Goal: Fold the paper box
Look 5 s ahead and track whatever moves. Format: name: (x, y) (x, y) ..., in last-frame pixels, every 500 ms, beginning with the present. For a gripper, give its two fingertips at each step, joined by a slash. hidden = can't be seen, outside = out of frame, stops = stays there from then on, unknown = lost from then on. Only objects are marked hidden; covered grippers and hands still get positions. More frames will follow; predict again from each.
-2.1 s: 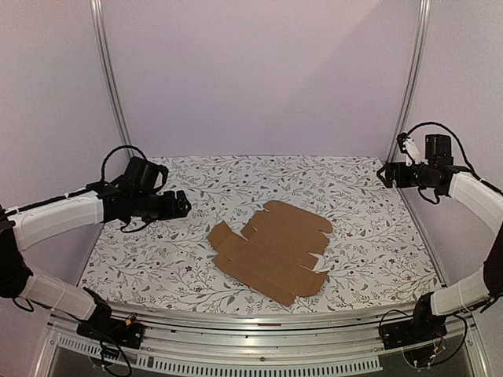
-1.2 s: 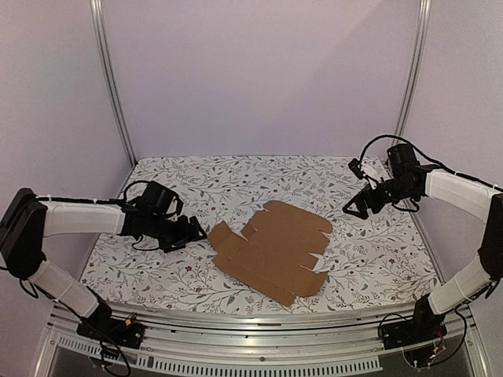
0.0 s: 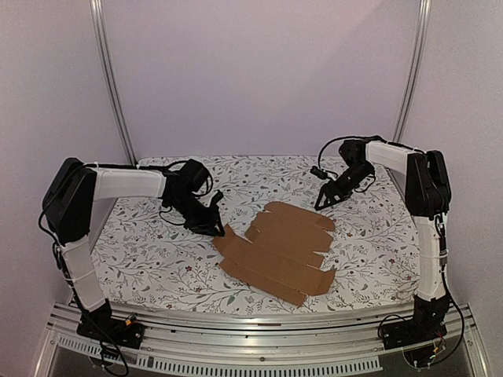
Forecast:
brown cardboard box blank: (277, 252) (281, 233) (290, 210) (292, 210) (293, 209) (287, 207) (275, 213) (263, 247) (271, 246) (273, 247) (276, 248)
robot's left gripper: (219, 236)/(224, 235) (229, 213)/(229, 213) (217, 187)/(233, 187) (245, 231)/(265, 219) (265, 237)/(273, 227) (265, 221)/(265, 221) (242, 211)/(242, 211) (218, 226)/(218, 226) (234, 207)/(243, 208) (205, 229)/(221, 231) (223, 232)/(232, 231)
robot's right gripper: (316, 208)/(325, 205) (322, 224)/(329, 221) (328, 243)/(331, 240) (336, 228)/(343, 223) (340, 227)/(351, 220) (341, 223)/(352, 216) (347, 201)/(356, 192) (338, 217)/(345, 206) (329, 215)/(334, 205) (319, 215)/(328, 207) (308, 225)/(317, 218)

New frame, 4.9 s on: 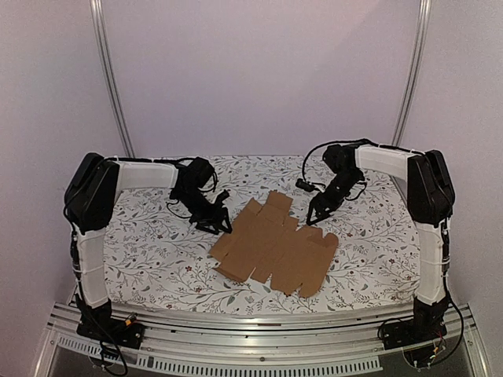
brown cardboard box blank: (273, 247) (285, 248) (286, 247) (286, 248) (290, 251) (296, 254) (299, 255) (299, 255) (299, 254) (297, 255) (296, 258)
robot's left gripper: (219, 233)/(231, 231) (241, 225)/(241, 225) (248, 225)/(253, 224) (235, 221)/(247, 220) (253, 234)/(253, 234) (265, 228)/(265, 228) stops
robot's right gripper: (308, 224)/(317, 217) (311, 230)/(319, 223) (308, 204)/(315, 193) (305, 219)/(311, 209) (303, 222)/(310, 212) (305, 205)/(311, 194) (304, 181)/(312, 170) (293, 203)/(300, 189) (287, 209)/(294, 195) (283, 209)/(288, 199) (304, 211)/(310, 195)

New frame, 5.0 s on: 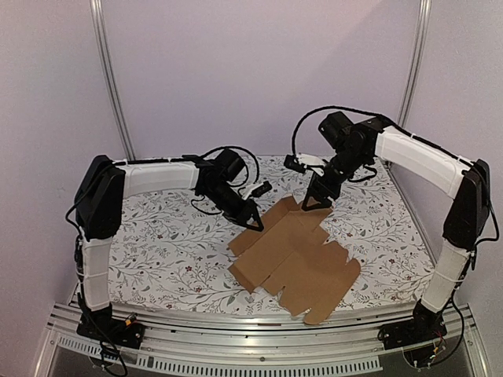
brown cardboard box blank: (296, 258) (301, 258) (309, 265) (309, 266) (310, 265) (309, 261) (308, 256) (307, 252) (303, 250) (299, 254) (291, 255)
robot's left gripper: (261, 229)/(262, 229) (271, 216)/(276, 220) (230, 220)/(245, 222) (254, 232)/(260, 230) (249, 241)/(259, 240) (256, 249)/(256, 249) (256, 223)/(256, 223) (252, 223)/(252, 223) (248, 219)/(248, 219) (246, 219)/(246, 219) (235, 204)/(242, 213)
robot's right gripper: (303, 210)/(308, 193) (303, 203)/(308, 185) (299, 217)/(300, 200) (298, 231)/(300, 216) (299, 234)/(300, 219) (299, 236)/(301, 222) (303, 215)/(300, 197) (297, 212)/(291, 191) (298, 211)/(292, 193) (296, 207)/(293, 199) (295, 203)/(295, 202)

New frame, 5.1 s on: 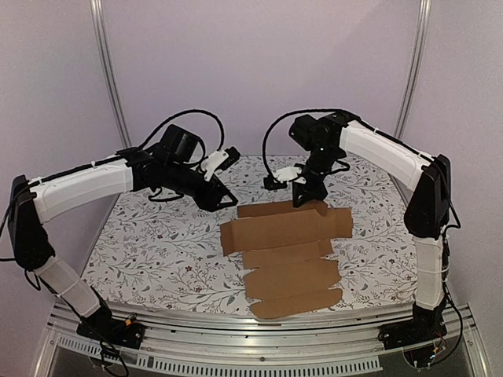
brown cardboard box blank: (288, 255) (282, 262) (279, 257) (277, 257) (283, 256) (269, 248) (268, 249) (266, 253) stops
robot's left gripper: (228, 194)/(237, 204) (238, 203)/(244, 211) (245, 213)/(248, 217) (244, 205)/(244, 205) (255, 208)/(259, 211) (260, 212)/(266, 217) (202, 157)/(212, 176) (218, 170)/(226, 180) (219, 176)/(226, 186) (225, 189)/(231, 199) (236, 199)/(241, 209)
robot's right gripper: (296, 206)/(295, 205) (294, 210)/(294, 209) (292, 207)/(292, 206) (292, 207)/(292, 207) (295, 207)/(295, 207) (289, 203)/(289, 203) (288, 203)/(288, 203) (284, 207)/(284, 207) stops

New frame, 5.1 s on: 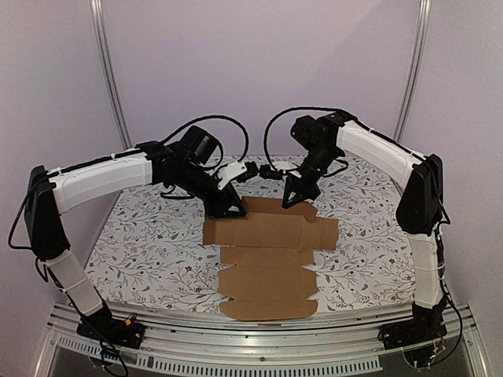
brown cardboard box blank: (269, 256) (275, 258) (273, 258) (277, 261) (271, 257) (290, 268) (296, 271) (296, 271) (296, 265) (292, 252) (292, 243)
robot's left gripper: (241, 206)/(245, 215) (246, 213)/(248, 218) (252, 210)/(253, 211) (254, 213)/(255, 214) (247, 207)/(253, 218) (214, 215)/(229, 222) (207, 228)/(221, 230) (238, 229)/(249, 234) (229, 234)/(241, 236) (229, 246)/(240, 246) (245, 249)/(249, 247)
robot's right gripper: (284, 207)/(284, 207) (286, 208)/(286, 207) (285, 207)/(285, 207) (286, 208)/(285, 207) (285, 208)/(285, 207) (307, 227)/(307, 226) (309, 221)/(309, 220) (307, 222)/(307, 221) (309, 219)/(309, 219) (311, 206)/(311, 205) (313, 196)/(313, 195)

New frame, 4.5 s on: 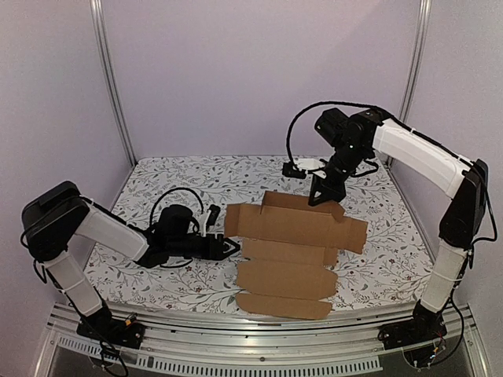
brown cardboard box blank: (292, 251) (292, 242) (289, 241) (287, 241) (286, 241) (287, 241) (289, 241) (287, 237) (286, 241) (285, 245) (284, 248)
robot's left gripper: (229, 247)/(239, 247) (245, 248)/(249, 247) (227, 229)/(233, 232) (237, 230)/(244, 233) (244, 231)/(245, 231) (251, 229)/(252, 229) (261, 231)/(264, 233) (242, 229)/(259, 241) (177, 208)/(195, 210) (223, 233)/(230, 234) (242, 246)/(243, 248)
robot's right gripper: (311, 204)/(311, 203) (313, 196)/(313, 195) (315, 195)/(315, 194) (312, 197)/(312, 196) (312, 197)/(312, 196) (312, 195)/(312, 195) (312, 195)/(312, 195) (311, 194)/(311, 193) (311, 197)/(311, 196) (313, 200)/(313, 199) (312, 201)/(312, 200)

